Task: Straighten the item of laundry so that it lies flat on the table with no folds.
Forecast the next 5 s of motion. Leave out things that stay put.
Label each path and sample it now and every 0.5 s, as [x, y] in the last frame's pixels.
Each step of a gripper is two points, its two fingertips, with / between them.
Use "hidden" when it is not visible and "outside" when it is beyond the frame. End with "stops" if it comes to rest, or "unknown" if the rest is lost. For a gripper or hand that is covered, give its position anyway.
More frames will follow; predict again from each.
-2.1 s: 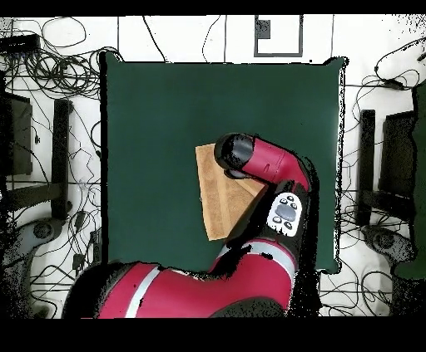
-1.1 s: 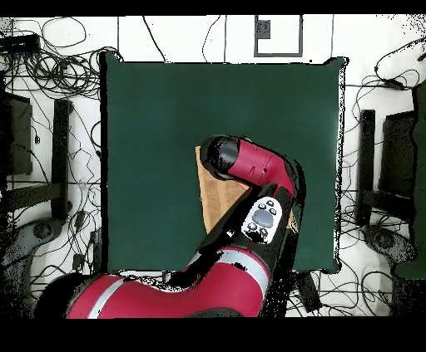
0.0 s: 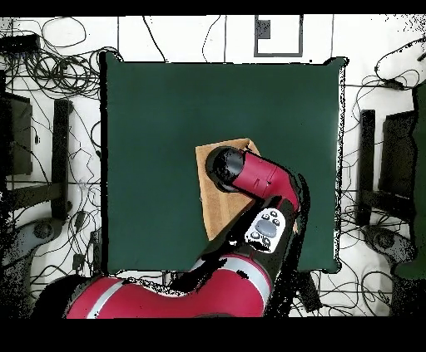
gripper: [244, 171]/[255, 178] [243, 171]/[254, 178] [242, 172]/[252, 178] [243, 170]/[254, 176] [243, 164]/[253, 170] [240, 160]/[251, 167] [242, 158]/[253, 165] [243, 158]/[253, 165] [245, 156]/[255, 163] stops

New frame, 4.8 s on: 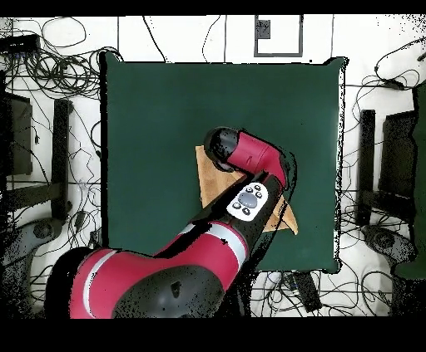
gripper: [245, 155]/[254, 163] [247, 148]/[256, 156] [249, 135]/[259, 144] [251, 137]/[261, 146] [249, 139]/[259, 148] [248, 144]/[258, 153] [248, 145]/[257, 154] [246, 147]/[256, 156] [244, 151]/[254, 159] [242, 150]/[252, 158] [237, 144]/[246, 152]

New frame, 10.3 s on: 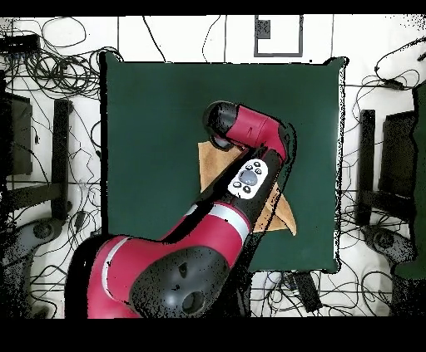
gripper: [242, 138]/[250, 146] [246, 138]/[254, 147] [238, 146]/[247, 157] [237, 146]/[246, 156] [239, 146]/[247, 156] [230, 148]/[239, 158] [226, 155]/[235, 164] [229, 159]/[238, 168] [229, 164]/[238, 172] [228, 164]/[238, 173] [225, 164]/[235, 173]

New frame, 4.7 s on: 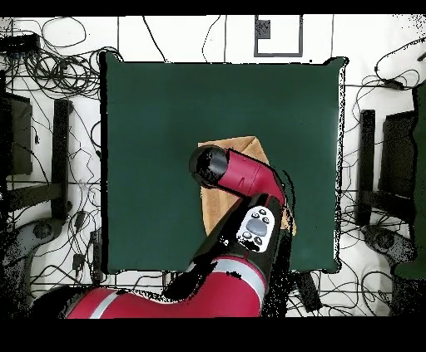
gripper: [227, 164]/[237, 173] [222, 164]/[231, 172] [221, 162]/[230, 171] [225, 161]/[234, 170] [231, 163]/[240, 171] [232, 164]/[241, 172] [231, 166]/[241, 174] [233, 174]/[242, 182] [234, 180]/[244, 188] [236, 180]/[245, 188] [242, 177]/[251, 186]

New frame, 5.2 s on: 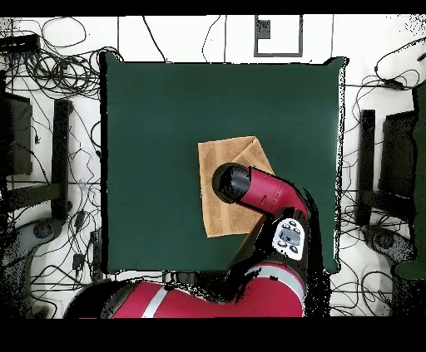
gripper: [244, 177]/[253, 186] [245, 176]/[255, 184] [246, 175]/[255, 184] [246, 176]/[256, 185] [247, 177]/[257, 185] [251, 179]/[261, 187] stops

